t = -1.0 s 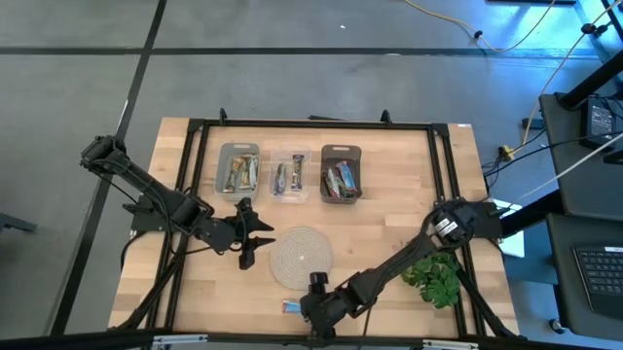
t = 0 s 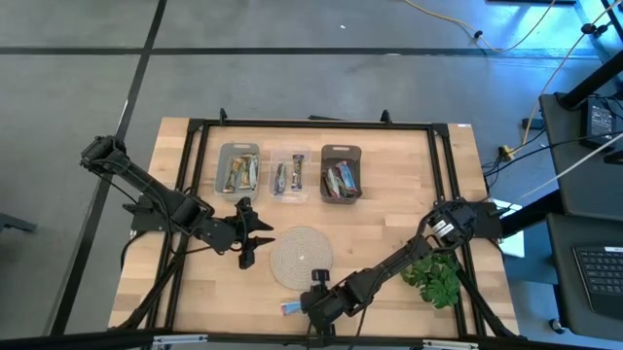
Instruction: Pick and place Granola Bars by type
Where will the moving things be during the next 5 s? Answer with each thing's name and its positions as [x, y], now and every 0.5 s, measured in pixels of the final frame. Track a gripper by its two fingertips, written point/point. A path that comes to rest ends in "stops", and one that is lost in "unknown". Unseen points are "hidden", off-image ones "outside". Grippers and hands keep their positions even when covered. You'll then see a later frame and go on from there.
blue granola bar: [298, 306] [305, 305] [312, 303] [312, 303] [312, 303] [312, 304] [314, 303] [326, 240] [335, 189] [336, 181] [337, 181]
robot's right gripper: [310, 313]/[309, 304] [309, 311]/[308, 302] [313, 291]/[313, 282] [322, 309]/[322, 300] [321, 313]/[319, 296] [322, 308]/[320, 296] [322, 307]/[322, 302] [326, 254]/[328, 249] [344, 180]/[348, 178] [337, 184]/[341, 182] [336, 182]/[344, 179]

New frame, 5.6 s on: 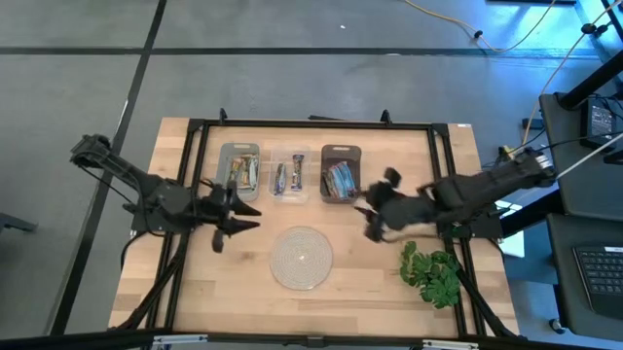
robot's left gripper: [263, 216]/[262, 225] [249, 201]/[246, 209] [246, 190]/[245, 197] [243, 187]/[242, 193] stops
robot's right gripper: [351, 204]/[356, 192] [365, 235]/[366, 223] [387, 228]/[384, 217] [397, 225]/[392, 214] [399, 224]/[394, 212] stops

